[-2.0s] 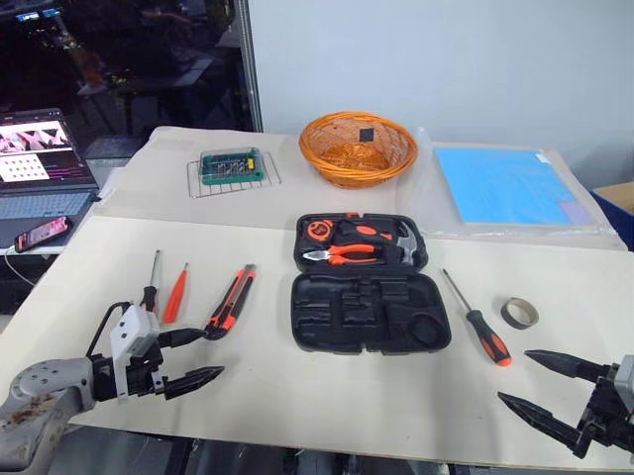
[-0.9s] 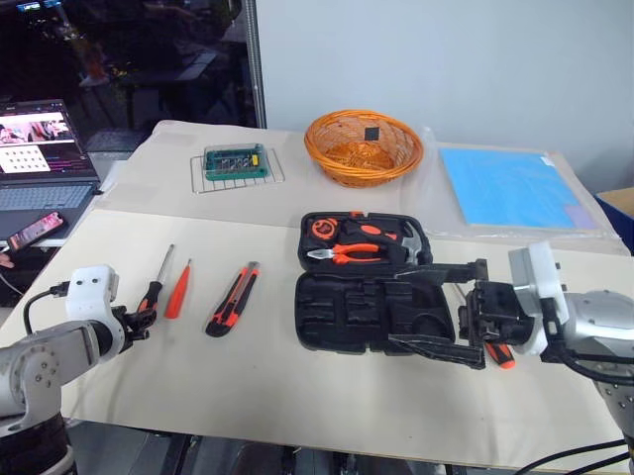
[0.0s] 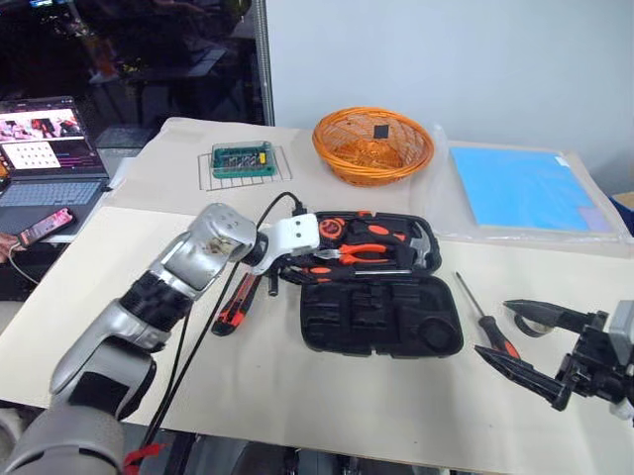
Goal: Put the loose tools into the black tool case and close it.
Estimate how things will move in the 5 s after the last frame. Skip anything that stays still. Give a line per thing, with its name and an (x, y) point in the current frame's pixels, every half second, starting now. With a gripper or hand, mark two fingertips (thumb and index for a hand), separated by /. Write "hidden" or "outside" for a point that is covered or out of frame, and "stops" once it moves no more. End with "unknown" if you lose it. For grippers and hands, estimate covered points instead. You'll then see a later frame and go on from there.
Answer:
black and orange screwdriver: (357, 271) (363, 282) stops
black and orange screwdriver: (491, 326) (492, 326) (492, 326) (492, 328) (490, 327) (492, 329) (475, 323) (435, 309) (396, 296) (390, 297) (390, 297)
smartphone: (47, 227) (43, 225) (24, 221) hidden hidden hidden hidden hidden hidden hidden hidden
left gripper: (319, 269)/(317, 280) (335, 270)/(331, 283) (341, 244)/(336, 265) (351, 270)/(348, 281) (356, 274)/(357, 282) (343, 271)/(352, 311) (336, 276)/(347, 322) (315, 278)/(326, 324) (293, 280)/(306, 326) (286, 277)/(300, 325) (275, 281)/(291, 325)
right gripper: (503, 304)/(474, 347) (514, 306)/(481, 350) (514, 299)/(478, 340) (516, 287)/(473, 318) (507, 296)/(465, 317) (506, 327)/(481, 345) (494, 334)/(481, 343) (457, 315)/(448, 324) (420, 296)/(416, 305) (413, 294)/(408, 305) (387, 276)/(382, 283)
human hand: (20, 238)/(26, 248) (17, 235)/(23, 245) (6, 230)/(12, 244) outside outside outside outside outside outside outside outside

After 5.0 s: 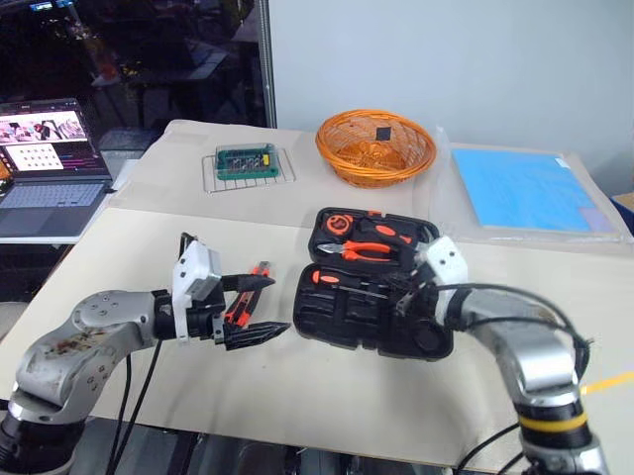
black tool case: (373, 284) (369, 283) (372, 284) (378, 284) (385, 286) (385, 285) (387, 286) (384, 285) stops
black and orange screwdriver: (362, 282) (358, 282) (360, 283) (367, 283) (374, 284) (373, 285) (375, 285) (373, 285) stops
black and orange screwdriver: (390, 297) (382, 297) (388, 298) (396, 299) (403, 301) (402, 301) (404, 302) (402, 301) stops
orange voltage tester pen: hidden hidden (190, 287) (195, 281) (301, 272) (355, 293) (363, 300) (357, 300) (357, 303) (348, 301) (348, 302)
roll of black tape: hidden (531, 317) hidden hidden hidden (550, 327) (552, 329) (549, 327) (549, 327) (542, 323) (542, 324)
left gripper: (275, 281)/(291, 325) (267, 272)/(288, 311) (206, 293)/(226, 300) (184, 291)/(197, 294) (286, 272)/(286, 282) (335, 285)/(333, 297) (342, 290)/(339, 302) (353, 276)/(349, 299) (354, 287)/(352, 295) (348, 280)/(346, 288) (252, 263)/(275, 276)
right gripper: (387, 276)/(382, 283) (375, 286)/(371, 294) (378, 274)/(371, 317) (385, 279)/(376, 333) (463, 290)/(441, 342) (512, 300)/(486, 352) (509, 302)/(483, 354) (508, 305)/(481, 357) (504, 305)/(477, 355) (501, 305)/(474, 356) (474, 293)/(455, 352)

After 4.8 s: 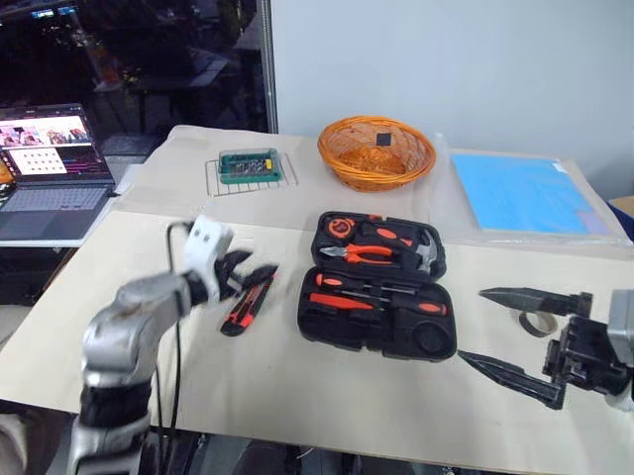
black tool case: (377, 286) (384, 287) (387, 288) (390, 288) (390, 288) (388, 288) (389, 288) (391, 291) (390, 291) (386, 288) (386, 287)
black and orange screwdriver: (366, 286) (373, 287) (376, 287) (378, 287) (379, 287) (377, 287) (378, 287) (380, 289) (379, 290) (374, 287) (373, 286)
black and orange screwdriver: (395, 301) (402, 303) (405, 304) (408, 304) (408, 305) (406, 304) (407, 304) (409, 307) (407, 307) (403, 304) (402, 303)
orange voltage tester pen: (345, 302) (352, 303) (356, 303) (357, 303) (358, 303) (356, 303) (357, 303) (359, 305) (358, 306) (353, 304) (352, 303)
orange and black utility knife: (249, 300) (256, 296) (261, 294) (282, 275) (316, 282) (351, 315) (366, 329) (368, 332) (368, 333) (365, 330) (364, 330)
roll of black tape: (539, 322) (547, 327) (551, 329) (553, 331) (554, 331) (552, 329) (553, 330) (555, 332) (553, 330) (539, 323) (518, 315)
left gripper: (253, 252)/(278, 267) (250, 279)/(269, 289) (252, 290)/(276, 301) (274, 271)/(293, 288) (308, 277)/(315, 296) (343, 308)/(342, 326) (369, 302)/(363, 320) (373, 309)/(369, 321) (388, 316)/(387, 324) (396, 271)/(398, 295) (381, 268)/(384, 303)
right gripper: (478, 293)/(458, 351) (468, 292)/(450, 352) (466, 294)/(449, 353) (481, 301)/(460, 360) (496, 306)/(471, 365) (506, 309)/(479, 367) (507, 310)/(479, 369) (507, 316)/(480, 371) (546, 308)/(505, 346) (554, 301)/(511, 321) (526, 303)/(497, 318)

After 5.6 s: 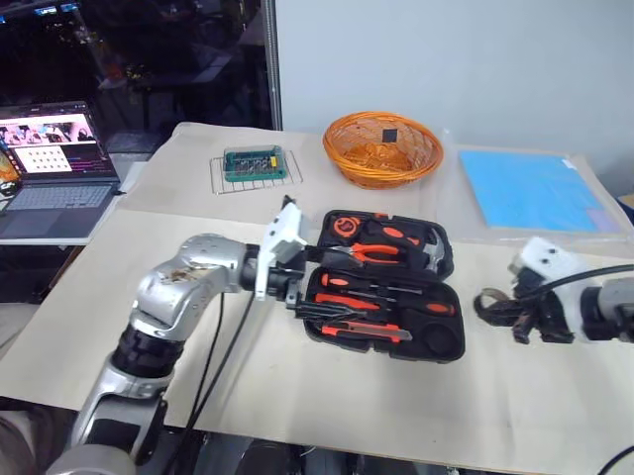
black tool case: (385, 286) (390, 287) (391, 287) (392, 288) (388, 284) (375, 264) (362, 244) (350, 263) (340, 308) (342, 308) (326, 246)
black and orange screwdriver: (371, 286) (376, 287) (377, 287) (380, 286) (376, 285) (361, 272) (347, 259) (332, 276) hidden hidden hidden
black and orange screwdriver: (401, 302) (406, 303) (407, 303) (410, 304) (405, 302) (390, 287) (375, 273) (357, 293) hidden hidden hidden
orange voltage tester pen: (351, 302) (357, 303) (357, 303) (358, 302) (354, 301) (340, 289) (326, 276) (307, 291) hidden hidden hidden
orange and black utility knife: (364, 330) (369, 330) (369, 329) (369, 329) (366, 328) (352, 314) (337, 300) (315, 317) hidden hidden hidden
roll of black tape: (493, 306) (458, 332) (446, 344) (447, 345) (442, 343) (426, 325) (409, 307) (387, 333) hidden hidden hidden
left gripper: (364, 264)/(368, 313) (349, 274)/(350, 325) (336, 267)/(343, 311) (314, 226)/(340, 239) (328, 228)/(330, 235) (313, 215)/(315, 222) (298, 201)/(300, 210) (284, 212)/(287, 220) (220, 275)/(227, 309) (266, 288)/(262, 337) (282, 269)/(298, 320)
right gripper: (492, 305)/(479, 314) (457, 331)/(449, 343) (451, 319)/(438, 334) (461, 244)/(441, 255) (444, 243)/(441, 250) (438, 227)/(435, 234) (433, 211)/(428, 217) (433, 237)/(429, 244) (452, 342)/(441, 371) (390, 369)/(384, 375) (377, 254)/(372, 262)

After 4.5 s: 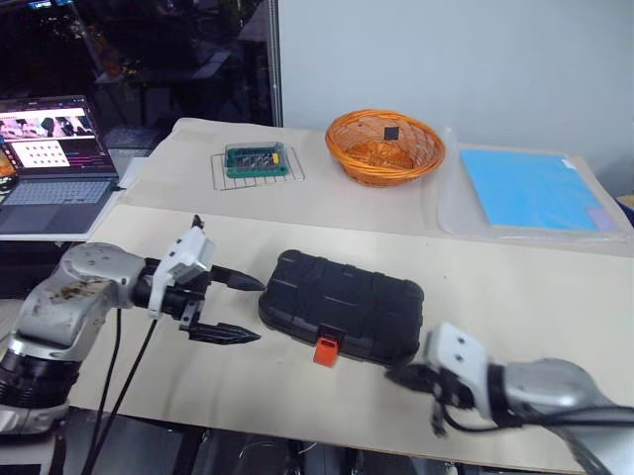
black tool case: (342, 308) (326, 246) (324, 245) (324, 244) (322, 244) (320, 244) (317, 244) (315, 243) (309, 241) (310, 242) (304, 246)
left gripper: (266, 288)/(262, 337) (282, 269)/(298, 320) (286, 262)/(303, 305) (286, 260)/(303, 302) (284, 261)/(300, 303) (284, 262)/(300, 303) stops
right gripper: (390, 369)/(384, 375) (377, 254)/(372, 262) (363, 268)/(338, 286) (358, 273)/(332, 285) (354, 275)/(338, 282) (354, 271)/(338, 278) (355, 266)/(335, 274) (354, 266)/(339, 275) (344, 261)/(337, 267) (340, 251)/(333, 256) (332, 249)/(327, 254)

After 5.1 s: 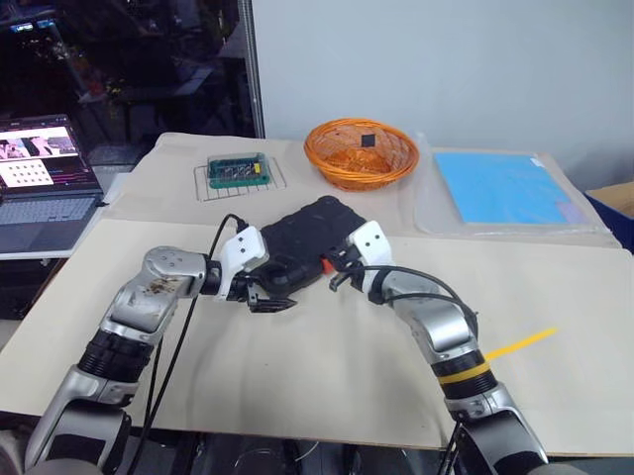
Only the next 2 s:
black tool case: (302, 247) (299, 248) (293, 249) (287, 249) (286, 247)
right gripper: (330, 249)/(325, 255) (327, 251)/(322, 257) (319, 253)/(314, 258) (314, 252)/(309, 257) (313, 250)/(308, 255)

